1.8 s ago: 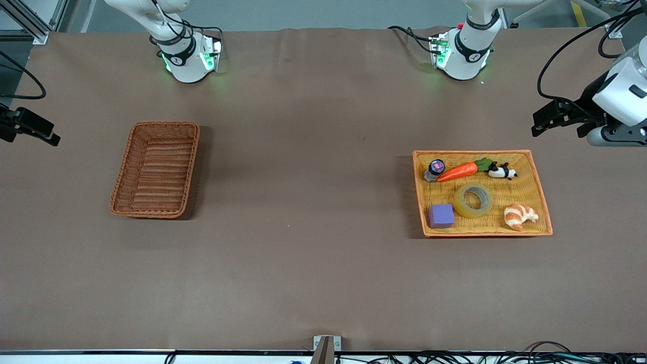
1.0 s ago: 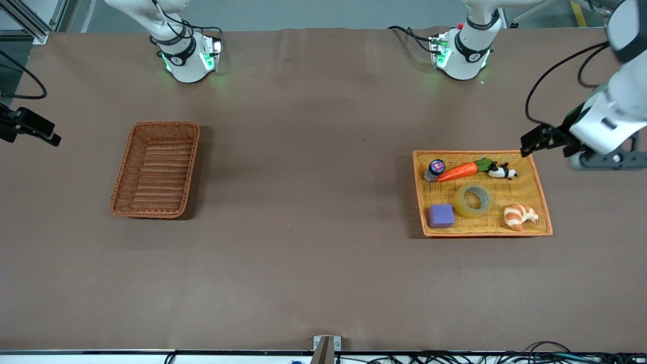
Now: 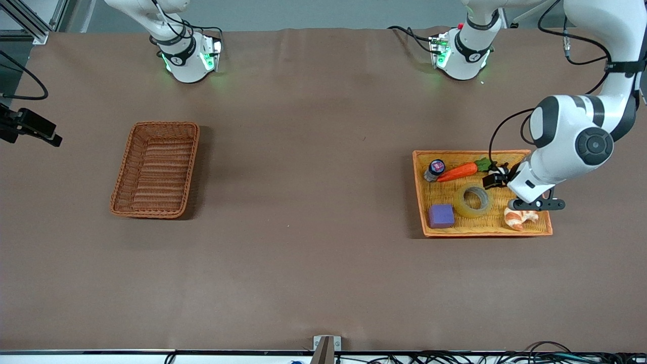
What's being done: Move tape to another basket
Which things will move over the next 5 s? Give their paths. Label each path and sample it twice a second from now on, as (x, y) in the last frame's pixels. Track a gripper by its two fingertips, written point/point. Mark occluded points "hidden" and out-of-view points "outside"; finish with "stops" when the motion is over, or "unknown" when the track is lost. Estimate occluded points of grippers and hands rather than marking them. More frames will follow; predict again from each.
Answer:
yellow tape roll: (472, 200) (472, 200) (472, 200) (474, 204) (420, 191) (349, 186) (302, 182) (286, 182) stops
robot's left gripper: (487, 187)/(516, 187) (477, 195)/(504, 195) (480, 199)/(495, 198) (491, 205)/(498, 206) (438, 192)/(445, 193) (356, 188)/(362, 189) (306, 178)/(312, 179) (290, 182)/(304, 185) (322, 185)/(353, 186) (401, 198)/(437, 199) (474, 184)/(515, 185)
robot's right gripper: (17, 139)/(58, 143) (18, 140)/(59, 143) (19, 140)/(60, 143) (19, 140)/(60, 144) (20, 141)/(60, 144) (20, 141)/(60, 145) (20, 141)/(61, 145) (22, 143)/(62, 146) (57, 157)/(98, 156) (185, 202)/(219, 198) (249, 201)/(277, 196)

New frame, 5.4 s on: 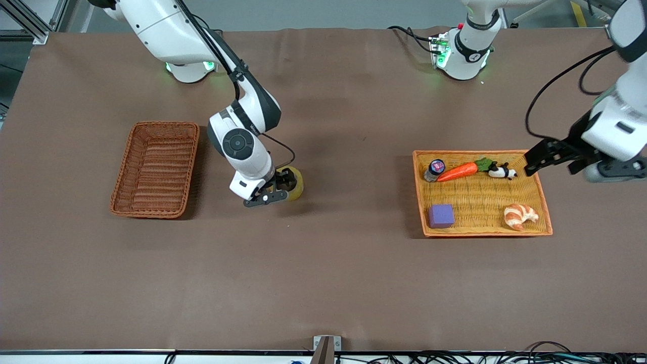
yellow tape roll: (286, 183) (287, 183) (288, 183) (264, 184) (202, 181) (147, 175) (148, 171) (155, 170) stops
robot's left gripper: (527, 174)/(567, 172) (544, 153)/(587, 153) (540, 148)/(583, 148) (532, 144)/(574, 146) (532, 144)/(575, 146) (533, 144)/(576, 146) stops
robot's right gripper: (260, 190)/(286, 184) (266, 185)/(290, 179) (271, 186)/(283, 184) (265, 185)/(271, 185) (171, 182)/(179, 182) (122, 178)/(129, 178) (134, 174)/(140, 174) (140, 173)/(148, 172) (110, 181)/(139, 179) (74, 177)/(111, 179) (14, 136)/(58, 140)

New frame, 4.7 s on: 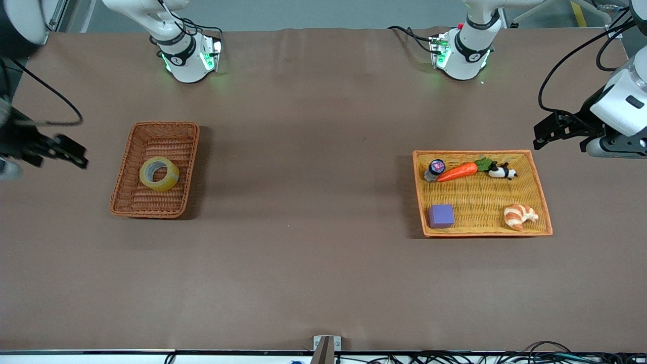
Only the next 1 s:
robot's right gripper: (41, 162)/(83, 164) (3, 123)/(47, 129) (6, 124)/(49, 130)

